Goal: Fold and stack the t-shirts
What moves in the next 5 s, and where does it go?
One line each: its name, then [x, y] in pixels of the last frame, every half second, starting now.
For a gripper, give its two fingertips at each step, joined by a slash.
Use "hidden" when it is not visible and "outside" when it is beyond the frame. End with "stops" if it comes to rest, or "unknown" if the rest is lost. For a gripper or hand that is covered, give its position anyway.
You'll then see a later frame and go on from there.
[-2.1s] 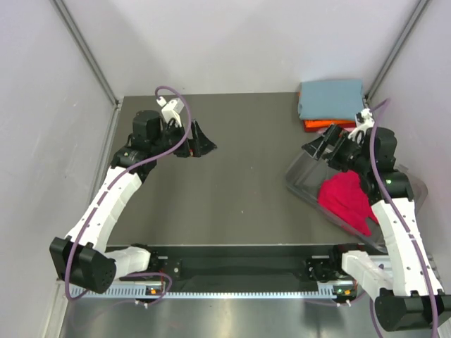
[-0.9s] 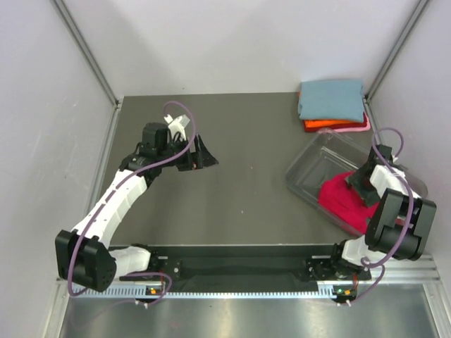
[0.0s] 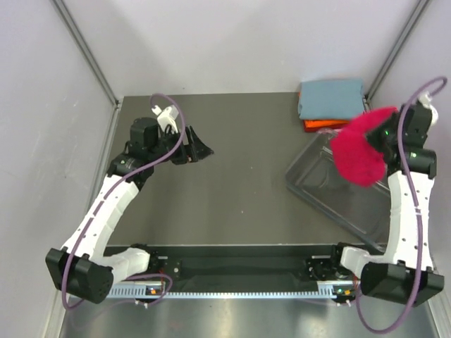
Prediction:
red t-shirt: [362, 146] [238, 143] [237, 189] [237, 191] [233, 188] [212, 176] [202, 181] [200, 176] [202, 167] [206, 159] [215, 123]
robot's left gripper: [198, 153]/[213, 151] [170, 147]/[187, 141] [181, 182]/[195, 175] [202, 196]/[210, 190] [214, 191]/[214, 191] [188, 149]/[188, 149] [182, 163]/[182, 163] [175, 159]/[175, 159] [148, 120]/[148, 120] [164, 142]/[164, 142] [159, 88]/[159, 88]
robot's right gripper: [368, 133]/[370, 135] [252, 128]/[254, 128] [242, 168]/[254, 168] [245, 178]/[253, 176] [245, 175]/[257, 171] [244, 176]/[256, 174] [225, 202]/[235, 201] [218, 206]/[220, 206] [255, 154]/[255, 154] [271, 130]/[271, 130] [289, 85]/[289, 85]

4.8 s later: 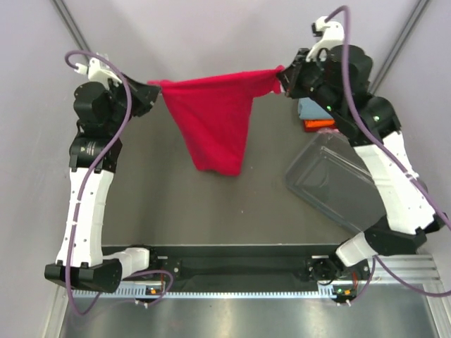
red t-shirt: [217, 115] [212, 138] [195, 157] [204, 171] [206, 174] [204, 171] [207, 147] stops
robot's left gripper: [158, 87]/[158, 87] [150, 110]/[150, 110] [186, 82]/[186, 82] [188, 131]/[193, 129] [171, 183]/[174, 181] [171, 161]/[173, 159] [176, 125]/[180, 123] [147, 139]/[151, 135] [134, 179]/[136, 173] [145, 184]/[148, 177] [138, 176]/[138, 176]
robot's right gripper: [280, 74]/[280, 74] [291, 116]/[291, 116] [267, 150]/[267, 150] [261, 161]/[261, 161] [256, 163]/[256, 163] [255, 163]/[256, 163] [254, 159]/[257, 160] [257, 161]/[262, 161] [254, 165]/[260, 165] [254, 167]/[259, 167] [255, 166]/[263, 167]

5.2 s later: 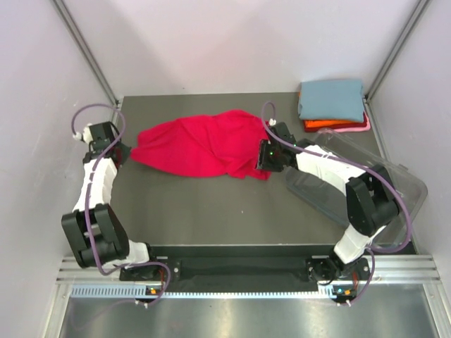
red t-shirt: [209, 145] [207, 146] [206, 149] [206, 149] [199, 148] [197, 150] [204, 156] stops
robot's left gripper: [127, 155]/[127, 155] [112, 140]/[112, 140] [112, 132]/[112, 132] [118, 137]/[118, 137] [117, 131]/[117, 131] [111, 122]/[111, 122] [130, 143]/[130, 143] [133, 140]/[133, 140] stops
robot's right gripper: [257, 167]/[265, 169] [261, 169]/[266, 170] [256, 174]/[261, 174] [246, 177]/[254, 178] [256, 168]/[256, 168] [261, 155]/[261, 155] [250, 155]/[257, 155] [261, 170]/[266, 170] [260, 170]/[264, 171] [259, 173]/[263, 173] [261, 175]/[265, 175]

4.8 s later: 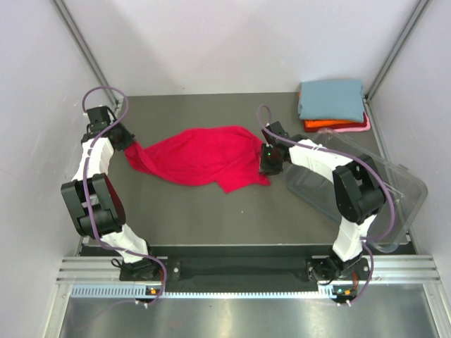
red t-shirt: [205, 158] [205, 158] [204, 153] [201, 128] [214, 149] [203, 187] [214, 135] [231, 86] [206, 153] [205, 157] [202, 158]
robot's left gripper: [134, 140]/[134, 140] [135, 140]/[135, 140] [135, 140]/[135, 140] [115, 89]/[115, 89] [97, 94]/[97, 94] [117, 101]/[117, 101] [132, 68]/[132, 68] [104, 86]/[104, 86] [114, 170]/[114, 170] [108, 184]/[108, 184] [110, 193]/[110, 193]
robot's right gripper: [260, 174]/[264, 174] [261, 175]/[264, 176] [262, 175]/[262, 175] [270, 96]/[270, 96] [342, 129]/[342, 129] [268, 92]/[268, 92] [274, 55]/[274, 55] [293, 44]/[293, 44] [271, 187]/[271, 187] [265, 197]/[265, 197] [267, 189]/[267, 189]

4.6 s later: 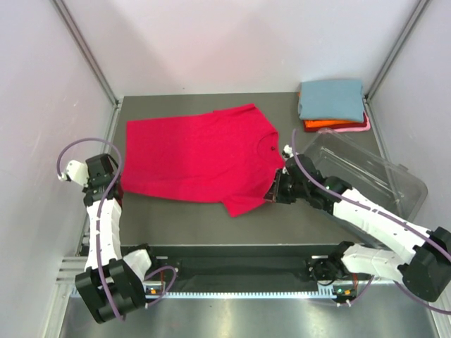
red t-shirt: [205, 158] [202, 158] [200, 157] [201, 152] [202, 150] stops
robot's left gripper: [108, 184]/[108, 184] [111, 194]/[111, 194] [116, 190]/[116, 190] [113, 180]/[113, 180] [118, 171]/[118, 171] [121, 161]/[121, 161] [122, 160]/[122, 160] [115, 160]/[119, 156] [125, 176]/[132, 171] [129, 182]/[134, 175] [124, 175]/[124, 175]
robot's right gripper: [265, 197]/[265, 197] [265, 187]/[265, 187] [260, 161]/[260, 161] [270, 150]/[270, 150] [268, 143]/[268, 143] [267, 139]/[267, 139] [268, 135]/[268, 135] [265, 123]/[270, 123] [258, 154]/[260, 153] [256, 163]/[258, 162] [257, 167]/[261, 165]

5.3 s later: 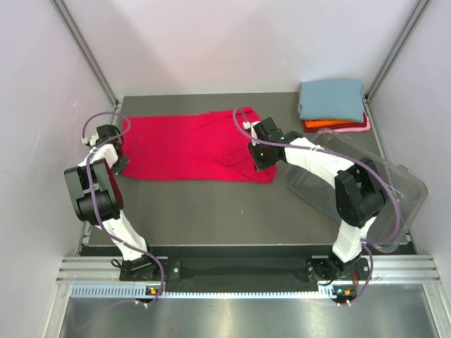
robot's left gripper: [120, 172]/[120, 172] [119, 173]/[119, 173] [119, 174]/[119, 174] [118, 170]/[118, 170] [118, 170]/[118, 170] [117, 170]/[117, 170] [116, 169]/[116, 169] [120, 152]/[126, 149] [196, 153]/[202, 150] [213, 161]/[220, 158] [218, 165]/[224, 162]
robot's right gripper: [256, 169]/[259, 167] [258, 173]/[263, 170] [259, 172]/[265, 170] [261, 169]/[266, 168] [261, 176]/[266, 174] [267, 176]/[267, 176] [270, 174]/[270, 174] [261, 159]/[267, 159] [250, 147]/[257, 150] stops

